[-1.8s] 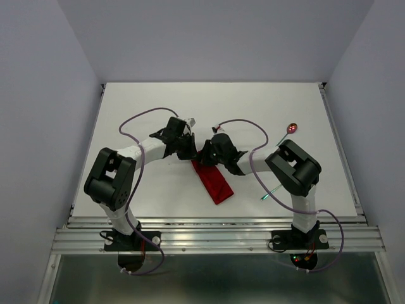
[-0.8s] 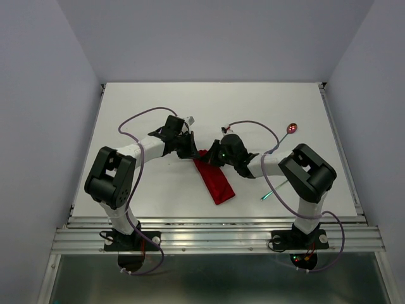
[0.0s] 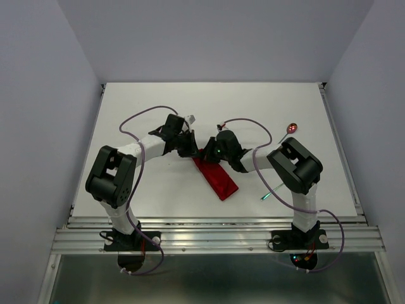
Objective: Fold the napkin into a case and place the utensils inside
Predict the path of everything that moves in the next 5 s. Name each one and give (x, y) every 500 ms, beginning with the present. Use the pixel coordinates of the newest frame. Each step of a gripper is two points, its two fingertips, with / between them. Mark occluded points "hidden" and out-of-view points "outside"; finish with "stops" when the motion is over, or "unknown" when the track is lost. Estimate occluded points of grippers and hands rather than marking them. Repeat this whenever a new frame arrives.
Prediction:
robot's left gripper: (201, 156)/(201, 156) (202, 156)/(202, 156) (203, 156)/(203, 156) (203, 156)/(203, 156) (205, 154)/(205, 154) (204, 155)/(206, 154) (204, 145)/(208, 144) (200, 148)/(200, 148) (198, 152)/(198, 152) (202, 158)/(202, 158) (205, 156)/(205, 156)
robot's right gripper: (197, 155)/(197, 155) (196, 156)/(196, 156) (202, 157)/(202, 157) (205, 157)/(205, 157) (201, 157)/(201, 157) (202, 156)/(202, 156) (202, 157)/(202, 157) (204, 152)/(204, 152) (224, 151)/(224, 151) (218, 153)/(218, 153) (214, 153)/(214, 153)

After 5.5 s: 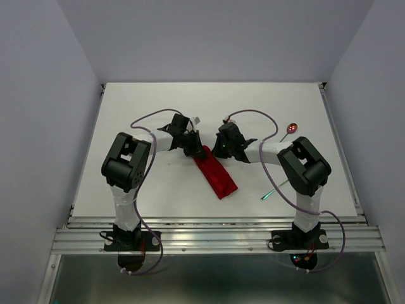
red folded napkin: (215, 172) (213, 173) (213, 173) (212, 173) (210, 170) (207, 166) stops
robot's left gripper: (207, 157)/(207, 157) (202, 144)/(202, 144) (188, 157)/(188, 157) (183, 155)/(183, 155) (183, 157)/(183, 157) (183, 157)/(183, 157) (190, 167)/(190, 167) (198, 170)/(198, 170) stops
robot's right gripper: (212, 154)/(212, 154) (219, 157)/(219, 157) (203, 171)/(216, 166) (207, 179)/(213, 175) (209, 175)/(209, 175) (201, 167)/(203, 167) (202, 169)/(208, 166) (206, 177)/(213, 175) (209, 181)/(217, 178) (212, 184)/(220, 183) (215, 185)/(216, 185)

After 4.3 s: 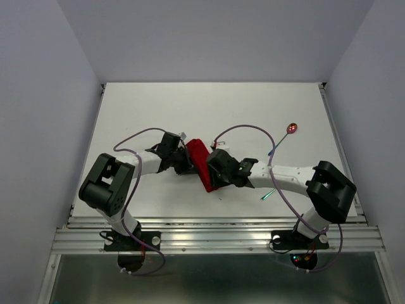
robot's left gripper: (198, 171)/(198, 171) (198, 172)/(198, 172) (199, 172)/(199, 172) (200, 172)/(200, 172) (200, 172)/(200, 172) (199, 172)/(199, 172) (193, 170)/(193, 170) (177, 160)/(177, 160) (176, 160)/(176, 160) (175, 161)/(175, 161) (166, 158)/(166, 158)
robot's right gripper: (210, 182)/(218, 180) (213, 186)/(219, 185) (215, 185)/(215, 185) (211, 182)/(211, 182) (209, 183)/(209, 183) (208, 185)/(210, 185) (206, 181)/(214, 179) (195, 171)/(207, 167) (197, 173)/(210, 168) (199, 170)/(204, 168) (196, 169)/(196, 169)

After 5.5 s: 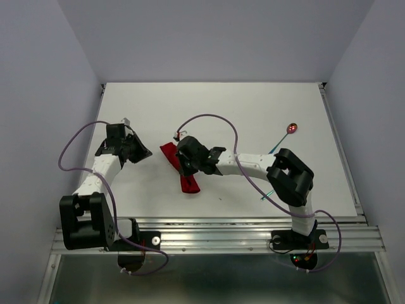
red folded napkin: (181, 167) (164, 168) (171, 172) (179, 170) (180, 172) (182, 171) (185, 170) (186, 170) (187, 170) (193, 160) (199, 156)
robot's left gripper: (151, 153)/(151, 153) (141, 148)/(141, 148) (141, 149)/(141, 149) (144, 150)/(144, 150) (158, 156)/(158, 156) (167, 154)/(167, 154) (175, 151)/(175, 151) (180, 145)/(180, 145) (180, 147)/(180, 147) (177, 147)/(177, 147) (176, 144)/(176, 144)
robot's right gripper: (180, 171)/(180, 171) (164, 170)/(164, 170) (171, 174)/(171, 174) (181, 171)/(181, 171) (181, 172)/(181, 172) (182, 172)/(182, 172) (188, 172)/(193, 174) (202, 164)/(202, 164) (196, 186)/(196, 186) (210, 172)/(210, 172) (215, 158)/(230, 153)

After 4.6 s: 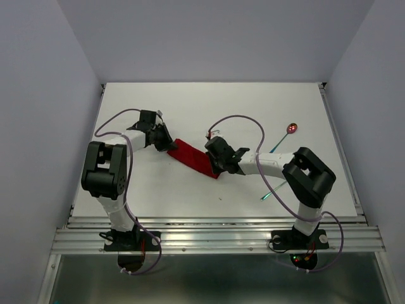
iridescent spoon with red bowl: (283, 138) (283, 138) (283, 138) (281, 134) (272, 116) (268, 110) (268, 110) (272, 133) (270, 150) (270, 158) (272, 163)
robot's left gripper: (177, 147)/(177, 147) (175, 142)/(175, 142) (172, 134)/(172, 134) (174, 138)/(174, 138) (174, 139)/(174, 139) (175, 138)/(175, 138) (175, 139)/(175, 139) (176, 141)/(176, 141) (179, 144)/(179, 144) (183, 146)/(183, 146) (186, 147)/(186, 147)
robot's right gripper: (215, 167)/(215, 167) (221, 148)/(238, 145) (267, 136)/(284, 143) (269, 138)/(284, 146) (256, 110)/(270, 116) (253, 93)/(269, 97) (256, 102)/(272, 107) (255, 127)/(270, 132) (252, 147)/(269, 150) (256, 159)/(275, 161) (257, 166)/(277, 164)

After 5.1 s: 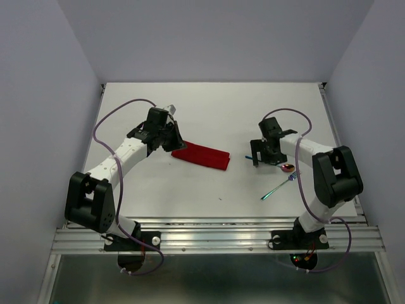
iridescent spoon with red bowl: (272, 163) (268, 164) (257, 153) (254, 146) (254, 147) (254, 147) (255, 150) (257, 151) (248, 149) (233, 154) (224, 160)
robot's left gripper: (186, 147)/(186, 147) (186, 147)/(186, 147) (187, 147)/(187, 147) (186, 148)/(186, 148) (183, 144)/(183, 144) (173, 144)/(173, 144) (173, 144)/(173, 144) (172, 147)/(172, 147) (171, 144)/(171, 144) (172, 145)/(172, 145) (174, 146)/(174, 146)
robot's right gripper: (257, 165)/(276, 163) (260, 159)/(265, 159) (254, 145)/(254, 145) (250, 143)/(257, 143) (253, 145)/(253, 145) (254, 145)/(254, 145) (255, 149)/(256, 149) (259, 153)/(259, 153) (251, 145)/(251, 145) (229, 154)/(229, 154) (223, 159)/(223, 159)

